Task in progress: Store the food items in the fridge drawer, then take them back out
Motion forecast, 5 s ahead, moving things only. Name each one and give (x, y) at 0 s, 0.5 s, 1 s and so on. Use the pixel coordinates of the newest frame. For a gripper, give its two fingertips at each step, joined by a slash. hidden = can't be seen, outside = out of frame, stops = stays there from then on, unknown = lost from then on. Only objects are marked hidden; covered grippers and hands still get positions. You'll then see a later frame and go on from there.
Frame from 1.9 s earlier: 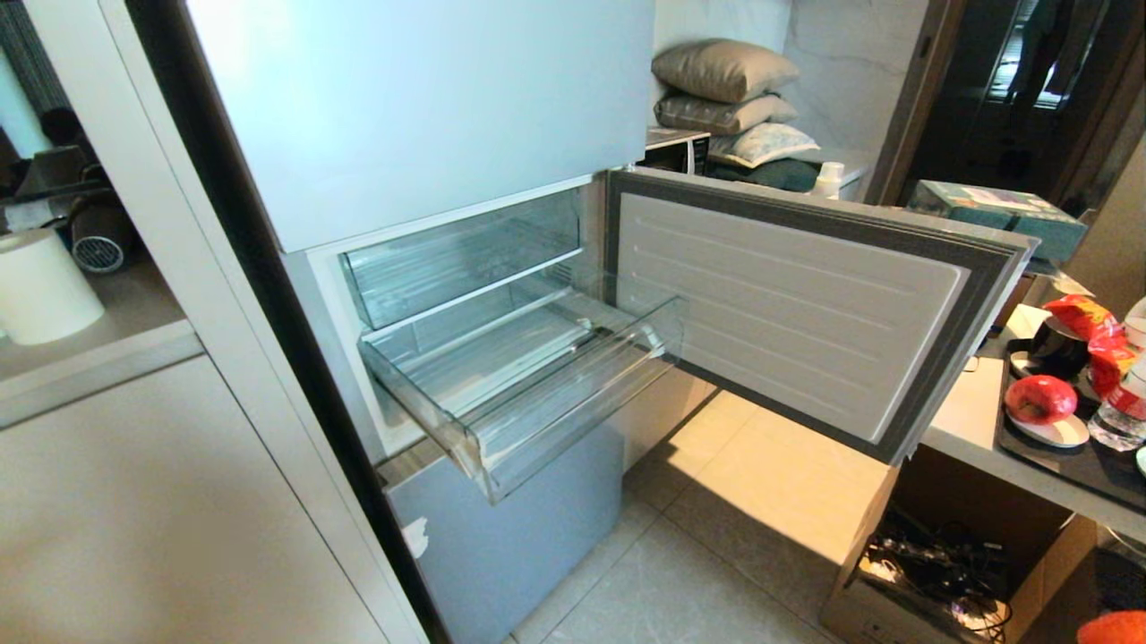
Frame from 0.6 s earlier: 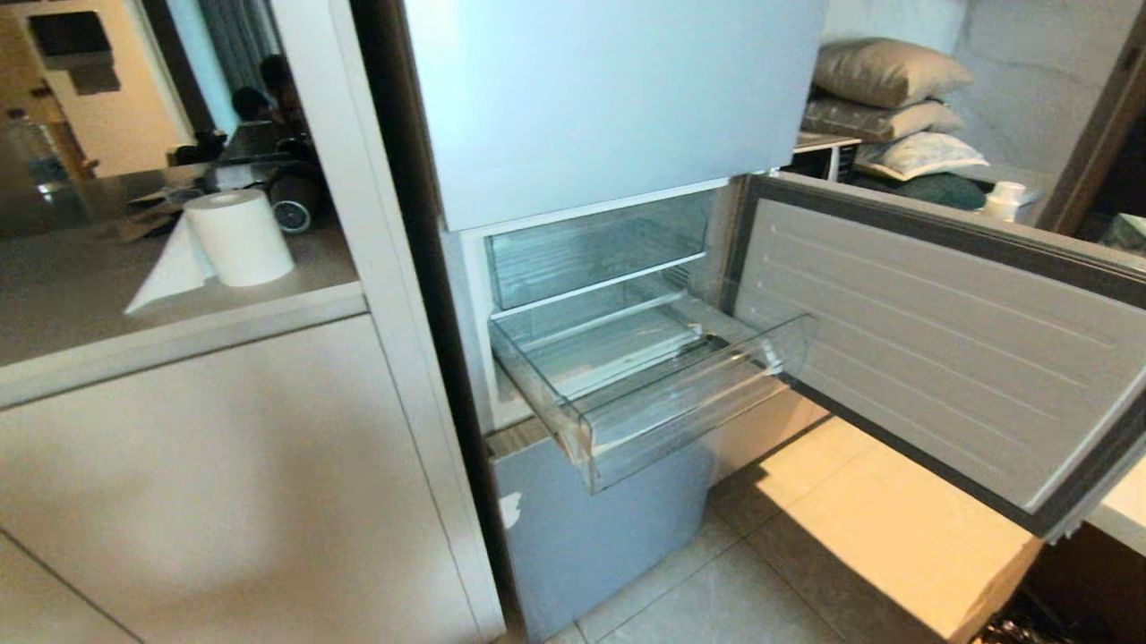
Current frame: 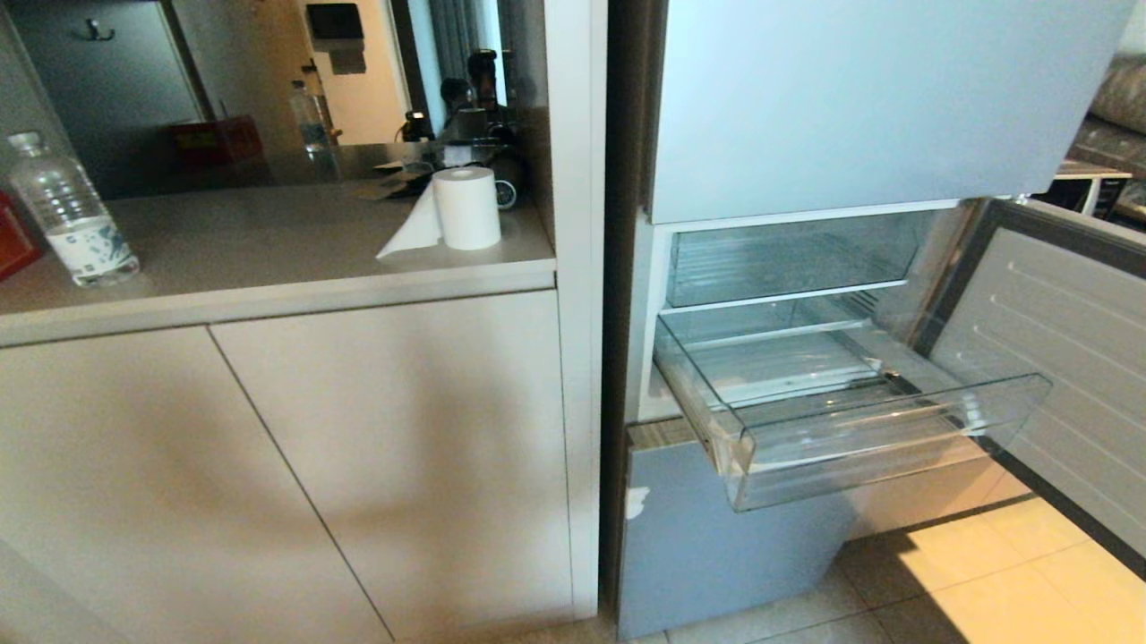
orange fruit with green stem: hidden (1106, 631) (988, 465) (856, 388) (818, 374) (806, 405) (802, 412) (800, 413) (800, 413) (800, 413) (781, 409)
clear plastic fridge drawer: (829, 395) (854, 401) (854, 401) (854, 401) (854, 401) (854, 401) (854, 401) (854, 401) (854, 401) (854, 401) (833, 396)
gray fridge door: (1107, 367) (1134, 377) (1134, 377) (1134, 377) (1134, 377) (1134, 377) (1134, 377) (1134, 377) (1134, 377) (1133, 377) (1115, 371)
robot's right gripper: outside outside (938, 448)/(1000, 441) (812, 361)/(861, 365) (792, 359)/(834, 366) (779, 362)/(830, 370) (800, 336)/(840, 342) (942, 363)/(944, 363) (1116, 592)/(1118, 592) outside outside

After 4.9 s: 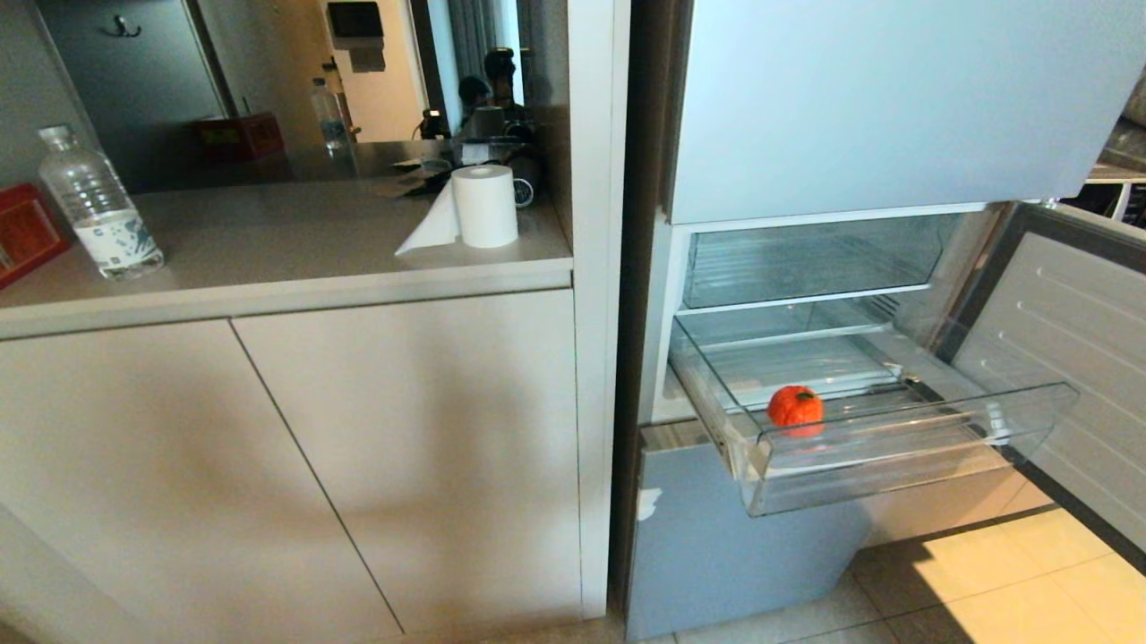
orange fruit with green stem: (795, 411) (688, 392) (559, 388) (543, 388) stops
red pomegranate: hidden hidden (1119, 438) (1096, 425) stops
clear plastic fridge drawer: (849, 399) (726, 379) (575, 372) (559, 373) stops
gray fridge door: (1128, 374) (1025, 354) (868, 322) (844, 318) stops
robot's right gripper: outside outside outside outside outside outside outside (1116, 389)/outside (1087, 373)/outside (1071, 375)/outside (1049, 384)/(1125, 414)

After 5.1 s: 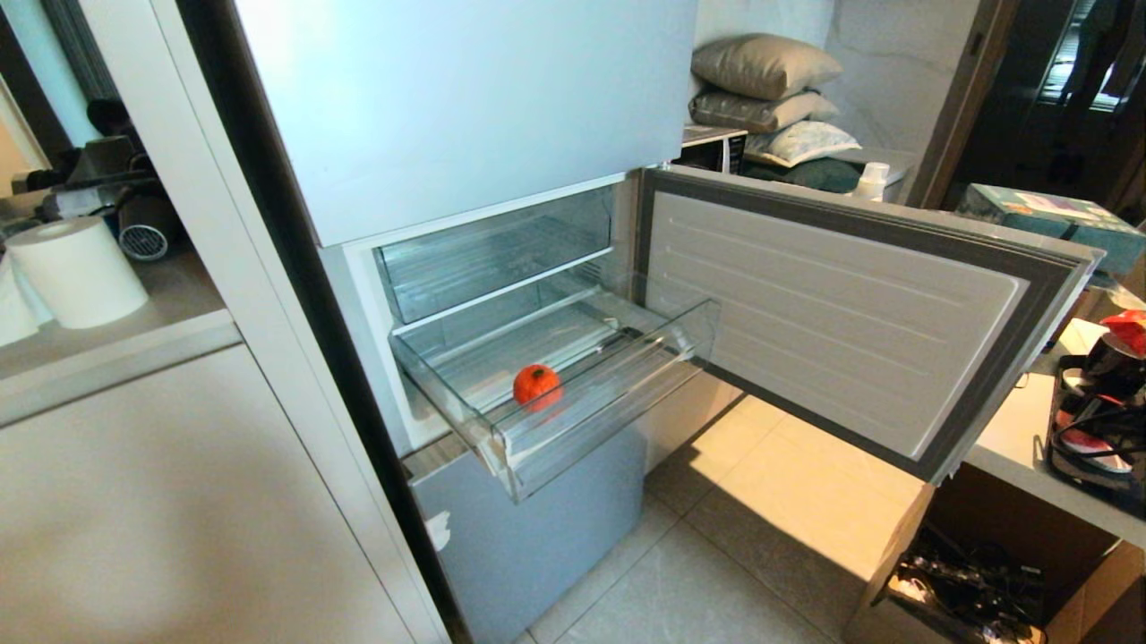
orange fruit with green stem: (537, 388) (537, 388) (537, 388) (537, 388) (536, 389) (535, 389) (534, 390) (625, 389) (759, 405) (846, 427) (861, 431)
red pomegranate: (1089, 420) (1091, 420) (1120, 411) hidden hidden hidden hidden hidden hidden hidden hidden
clear plastic fridge drawer: (553, 374) (553, 374) (553, 374) (553, 374) (552, 374) (551, 375) (550, 375) (651, 376) (806, 393) (906, 414) (924, 419)
gray fridge door: (836, 317) (836, 317) (836, 317) (836, 317) (835, 317) (834, 318) (833, 318) (941, 341) (1087, 364) (1136, 396) (1142, 402)
robot's right gripper: (1046, 385)/(1121, 415) (1047, 392)/(1103, 414) (1072, 378)/(1130, 401) (1136, 406)/outside (1084, 534)/outside outside outside outside outside outside (1067, 552)/outside

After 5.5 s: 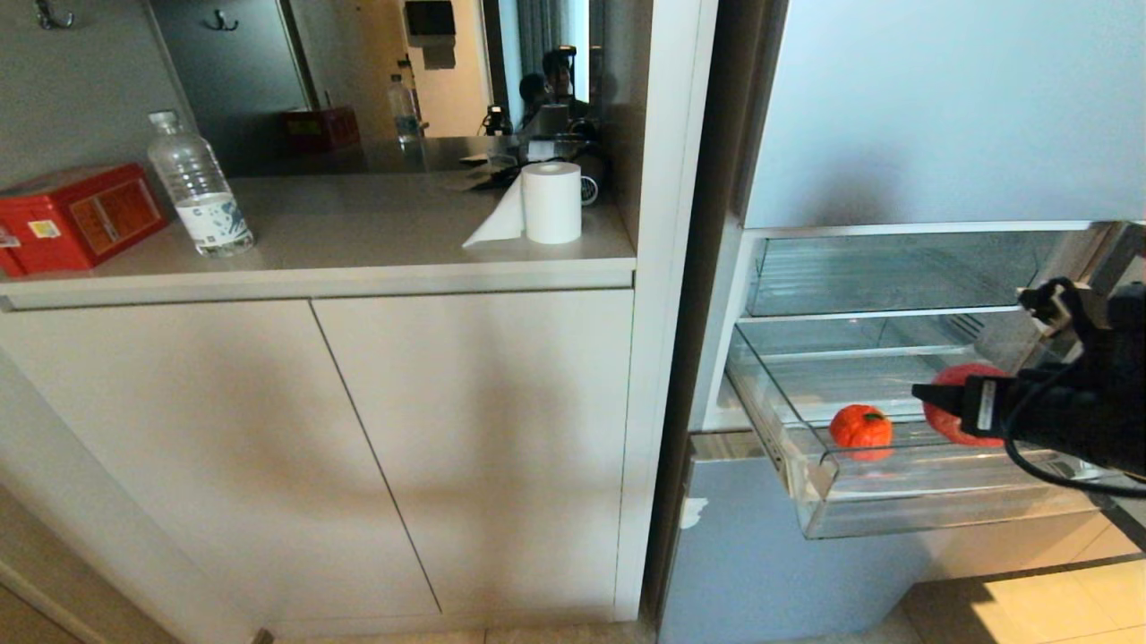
orange fruit with green stem: (861, 431) (861, 431) (861, 431) (861, 431) (861, 431) (858, 431) (858, 431) (847, 417) (815, 376) (789, 344) (781, 334)
red pomegranate: (969, 404) (931, 397) (937, 395) (904, 413) (899, 410) (899, 410) (899, 410) (891, 399) (867, 368) (842, 341) (827, 329)
clear plastic fridge drawer: (924, 419) (924, 419) (924, 419) (924, 419) (924, 419) (924, 419) (924, 419) (916, 409) (892, 379) (871, 356) (863, 349)
robot's right gripper: (913, 384)/(979, 388) (890, 373)/(946, 384) (895, 373)/(953, 386) (892, 354)/(961, 369) (967, 355)/(1010, 364) (1099, 540)/(1102, 541) (1038, 544)/(1041, 544) (931, 490)/(933, 490) (854, 426)/(855, 426) (829, 403)/(830, 404) (814, 390)/(815, 391)

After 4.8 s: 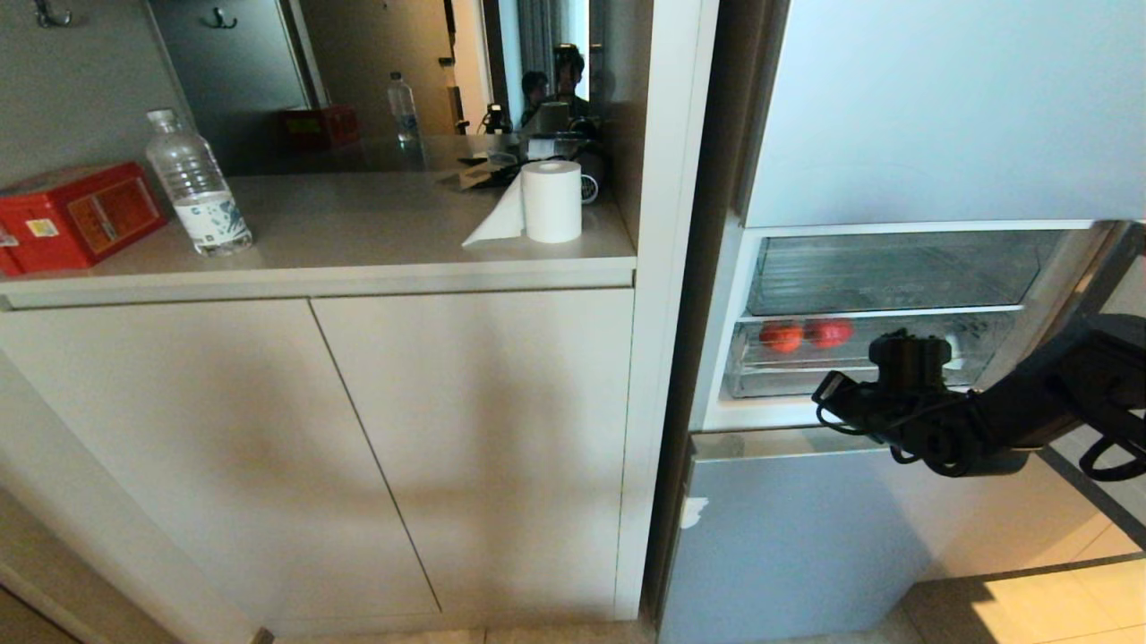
orange fruit with green stem: (781, 334) (781, 334) (781, 334) (781, 334) (781, 334) (781, 334) (781, 334) (781, 334) (781, 334) (772, 334) (649, 327)
red pomegranate: (827, 329) (827, 329) (827, 329) (827, 329) (827, 329) (827, 329) (827, 329) (827, 329) (827, 329) (818, 328) (689, 316)
clear plastic fridge drawer: (863, 349) (863, 349) (863, 349) (863, 349) (863, 349) (863, 349) (863, 349) (863, 349) (863, 349) (853, 348) (712, 334)
gray fridge door: (1142, 402) (1142, 402) (1142, 402) (1142, 402) (1142, 402) (1142, 402) (1142, 402) (1142, 402) (1142, 402) (1135, 400) (1025, 367)
robot's right gripper: (818, 389)/(819, 389) (814, 395)/(815, 396) (814, 390)/(815, 391) (822, 390)/(823, 390) (812, 372)/(813, 373) (804, 371)/(805, 372) (851, 406)/(852, 407) (1059, 493)/(1061, 494) outside outside outside

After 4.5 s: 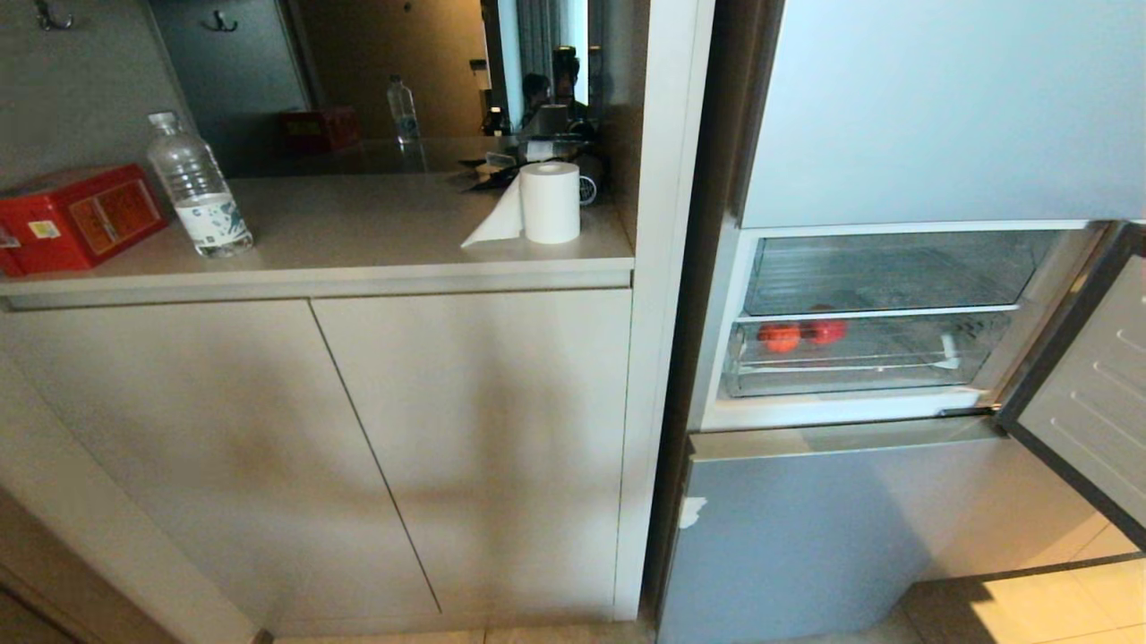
orange fruit with green stem: (781, 334) (657, 328) (543, 323) (488, 329) (433, 334) stops
red pomegranate: (827, 329) (698, 317) (578, 306) (524, 311) (469, 315) stops
clear plastic fridge drawer: (863, 349) (721, 334) (591, 322) (533, 325) (476, 327) stops
gray fridge door: (1142, 402) (1032, 369) (928, 338) (865, 326) (802, 313) (802, 313) (802, 313) (802, 313) (802, 313) (802, 313) (773, 326)
robot's right gripper: outside outside outside outside outside outside outside outside (1114, 295)/(1114, 296) (999, 296)/(999, 297) (936, 316)/(937, 317)

